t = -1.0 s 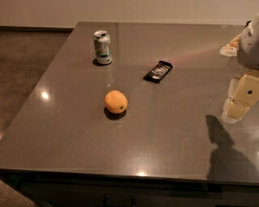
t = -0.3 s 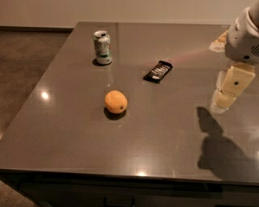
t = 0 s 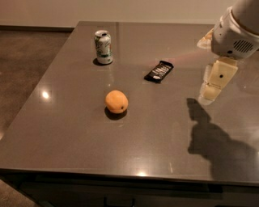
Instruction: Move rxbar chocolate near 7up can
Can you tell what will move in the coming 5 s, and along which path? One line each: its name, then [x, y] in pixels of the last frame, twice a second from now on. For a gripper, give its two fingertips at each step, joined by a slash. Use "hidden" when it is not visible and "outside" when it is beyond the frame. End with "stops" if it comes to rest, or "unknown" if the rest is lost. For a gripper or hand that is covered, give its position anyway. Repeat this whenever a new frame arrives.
robot gripper: [204, 101]/[200, 45] [191, 93]/[185, 44] [183, 87]/[172, 44] [177, 87]/[161, 47] [172, 87]/[152, 51] [170, 86]/[148, 53] [168, 84]/[147, 56] [165, 83]/[148, 60] [165, 81]/[149, 64] [162, 77]/[152, 65] [161, 75]/[153, 66]

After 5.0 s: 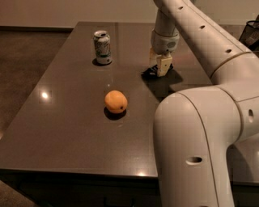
black rxbar chocolate bar: [158, 70] [158, 70] [158, 70] [158, 69] [159, 68] [156, 67] [147, 67] [136, 66] [129, 63] [126, 63] [123, 65]
robot gripper: [161, 75]/[153, 66] [161, 75]/[153, 66] [161, 75]/[153, 66] [161, 74]/[153, 65] [160, 73]/[154, 63] [158, 72]/[151, 62] [148, 72]/[141, 62] [137, 71]/[130, 61] [129, 67]/[122, 59] [128, 67]/[119, 57] [128, 69]/[115, 54]

